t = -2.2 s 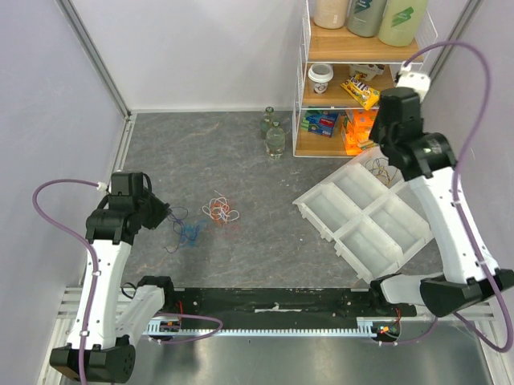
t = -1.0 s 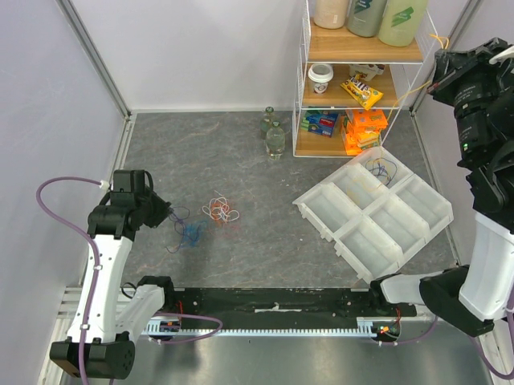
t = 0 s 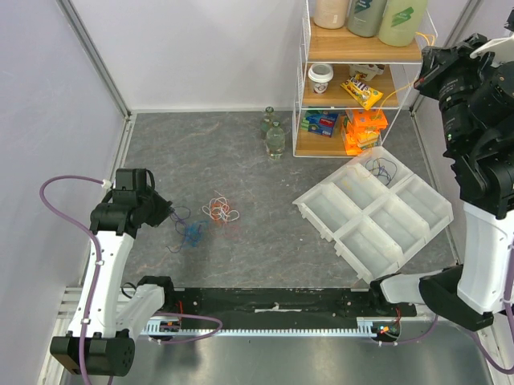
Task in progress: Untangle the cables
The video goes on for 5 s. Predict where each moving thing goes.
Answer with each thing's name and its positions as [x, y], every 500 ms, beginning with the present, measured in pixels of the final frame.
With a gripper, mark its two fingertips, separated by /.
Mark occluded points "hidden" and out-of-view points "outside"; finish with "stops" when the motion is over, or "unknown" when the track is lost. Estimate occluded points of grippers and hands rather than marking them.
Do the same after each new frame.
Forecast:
yellow cable: [381, 112] [367, 161] [359, 189] [360, 193] [361, 194] [361, 197] hidden [361, 197] stops
blue cable: [193, 233] [193, 233] [192, 233] [191, 235] [193, 239] [198, 235] [212, 233] [237, 230] [241, 205] [237, 201] [237, 204]
purple cable: [180, 224] [180, 224] [180, 224] [180, 227] [182, 230] [187, 228] [209, 216] [223, 203] [221, 179] [220, 173] [222, 171]
robot's left gripper: [172, 210]/[172, 210] [172, 210]/[172, 210] [172, 210]/[172, 210] [171, 215]/[171, 215] [172, 217]/[172, 217] [178, 214]/[178, 214] [197, 202]/[197, 202] [208, 189]/[208, 189] [205, 164]/[205, 164] [204, 156]/[204, 156] [204, 153]/[204, 153]
robot's right gripper: [428, 48]/[428, 48] [385, 105]/[385, 105] [373, 160]/[373, 160] [391, 152]/[391, 152] [359, 183]/[359, 183] [361, 186]/[368, 187] [273, 193]/[289, 183] [248, 226]/[260, 213] [248, 222]/[259, 209] [258, 212]/[258, 212] [263, 213]/[270, 204]

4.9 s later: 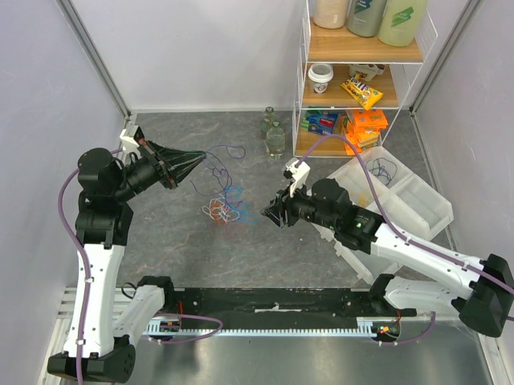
blue cable: [236, 204] [239, 204] [231, 204] [246, 188] [271, 159] [318, 163] [406, 179] [492, 204] [361, 170] [336, 200] [333, 209]
purple cable: [222, 171] [222, 173] [219, 173] [202, 166] [140, 163] [109, 171] [85, 180] [117, 192] [169, 187] [181, 185] [198, 188]
robot's left gripper: [204, 153]/[204, 153] [204, 154]/[204, 154] [203, 155]/[203, 155] [183, 139]/[183, 139] [89, 151]/[89, 151] [70, 161]/[70, 161] [67, 168]/[67, 168] [84, 170]/[84, 170] [152, 168]/[152, 168] [166, 164]/[166, 164] [183, 167]/[183, 167]
robot's right gripper: [262, 210]/[270, 203] [254, 219]/[261, 208] [242, 218]/[244, 214] [269, 202]/[269, 202] [385, 159]/[385, 159] [491, 140]/[491, 140] outside outside [423, 114]/[423, 114] [368, 143]/[368, 143] [348, 190]/[348, 190]

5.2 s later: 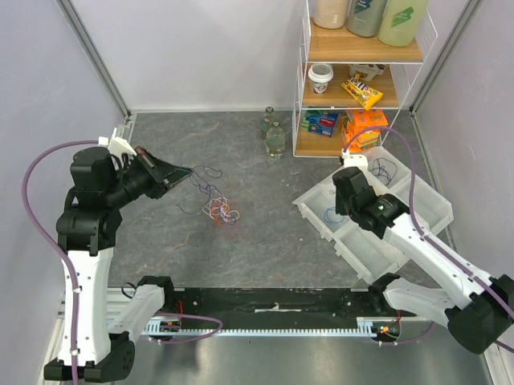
blue cable: [333, 213] [321, 200] [320, 201] [322, 206] stops
purple cable: [206, 189] [211, 198] [216, 207] [222, 217] [232, 221] [254, 219] [273, 219] [277, 218] [277, 213] [297, 201] [356, 173]
robot's left gripper: [190, 170]/[190, 170] [196, 183]/[196, 183] [200, 178]/[200, 178] [203, 193]/[203, 193] [209, 195]/[209, 195] [250, 194]/[250, 194] [268, 188]/[268, 188] [279, 189]/[279, 189] [276, 190]/[279, 187] [230, 190]/[246, 177] [224, 206]/[239, 194]
robot's right gripper: [342, 201]/[342, 201] [321, 181]/[321, 181] [334, 190]/[334, 190] [340, 200]/[340, 200] [332, 209]/[332, 209] [310, 192]/[331, 182] [283, 201]/[292, 180] [277, 213]/[284, 204] [282, 202]/[282, 202] [300, 198]/[300, 198] [370, 153]/[370, 153]

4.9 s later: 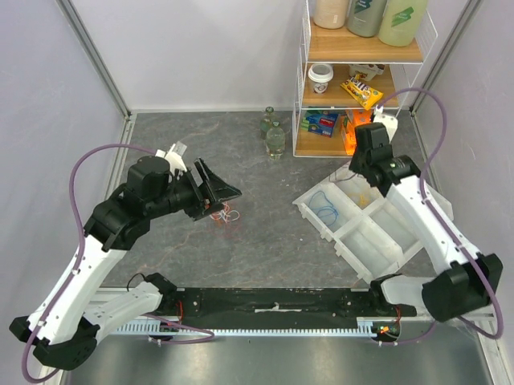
purple cable: [349, 175] [378, 165] [379, 169] stops
pink cable: [225, 219] [225, 219] [225, 219] [225, 219] [225, 219] [225, 219] [225, 219] [225, 218] [223, 212] [223, 190] [230, 165]
white cable: [220, 210] [220, 210] [220, 210] [220, 210] [220, 210] [220, 210] [220, 210] [220, 210] [220, 210] [221, 209] [231, 202]
orange cable: [219, 212] [219, 212] [219, 212] [219, 212] [219, 212] [219, 212] [219, 212] [219, 212] [219, 212] [220, 211] [231, 203]
robot's left gripper: [224, 205]/[240, 192] [221, 207]/[237, 196] [230, 184]/[251, 179] [229, 177]/[251, 178] [241, 177]/[261, 178] [242, 200]/[258, 197] [213, 222]/[230, 211] [209, 198]/[228, 195] [229, 185]/[229, 185] [223, 139]/[223, 139] [214, 118]/[214, 118]
robot's right gripper: [360, 163]/[360, 163] [396, 161]/[396, 161] [389, 169]/[389, 169] [385, 172]/[385, 172] [379, 162]/[393, 170] [319, 168]/[336, 168] [270, 226]/[285, 220] [267, 221]/[282, 215] [282, 218]/[298, 211] [278, 223]/[294, 215] [264, 218]/[278, 209]

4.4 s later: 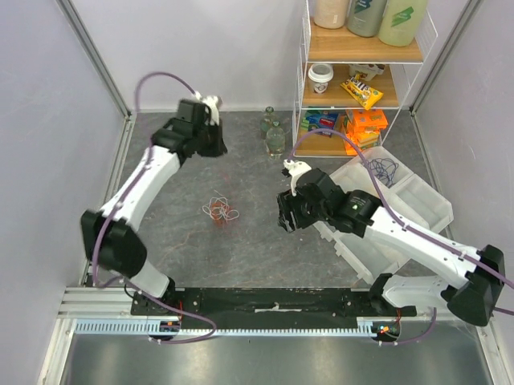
pink cable: [222, 192] [229, 168] [235, 153] [235, 154] [234, 154] [231, 155] [227, 159] [248, 97] [245, 170] [266, 160] [273, 155]
white cable: [220, 209] [230, 203] [238, 200] [239, 201] [239, 201] [243, 224] [257, 237] [244, 196] [245, 226] [248, 227] [268, 231]
orange cable: [219, 212] [230, 204] [237, 198] [237, 198] [237, 198] [243, 217] [257, 231] [244, 179] [253, 233] [257, 222] [275, 221]
robot's left gripper: [226, 151]/[226, 151] [212, 120]/[212, 120] [223, 106]/[223, 106] [220, 105]/[220, 105] [217, 104]/[217, 104] [205, 126]/[205, 126] [216, 154]/[216, 154] [212, 160]/[218, 151] [211, 192]/[218, 182] [230, 228]/[242, 211] [258, 233]/[269, 220]
robot's right gripper: [279, 223]/[295, 215] [267, 219]/[281, 211] [238, 185]/[253, 173] [230, 170]/[241, 162] [227, 167]/[227, 167] [237, 128]/[237, 128] [234, 97]/[234, 97] [259, 33]/[259, 33] [232, 129]/[232, 129] [269, 102]/[269, 102] [279, 104]/[279, 104]

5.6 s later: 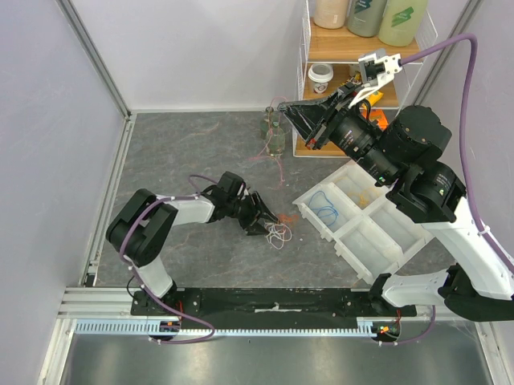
pink cable: [273, 155] [283, 146] [321, 140] [375, 182] [385, 212] [373, 230] [364, 237] [367, 244] [369, 243] [369, 246] [368, 247]
white cable: [278, 234] [267, 233] [234, 225] [226, 220] [226, 218] [226, 217] [225, 218] [223, 220] [222, 222] [222, 220] [222, 239]
orange cable: [286, 221] [265, 221] [229, 209] [224, 204] [224, 201] [223, 201] [223, 201] [221, 202] [220, 204] [222, 203] [237, 236]
robot's left gripper: [270, 232]/[279, 222] [265, 229]/[265, 229] [227, 220]/[227, 220] [221, 217]/[221, 217] [222, 211]/[222, 211] [221, 212]/[221, 212] [220, 213]/[220, 213] [218, 214]/[218, 214] [218, 217]/[218, 217] [219, 214]/[219, 214] [221, 216]/[222, 215]
robot's right gripper: [282, 103]/[282, 103] [299, 87]/[299, 87] [404, 58]/[404, 58] [406, 138]/[406, 138] [425, 174]/[425, 174] [391, 196]/[391, 196] [368, 209]/[368, 209] [373, 226]/[373, 226] [359, 215]/[377, 219] [356, 227]/[375, 231] [353, 215]/[369, 217]

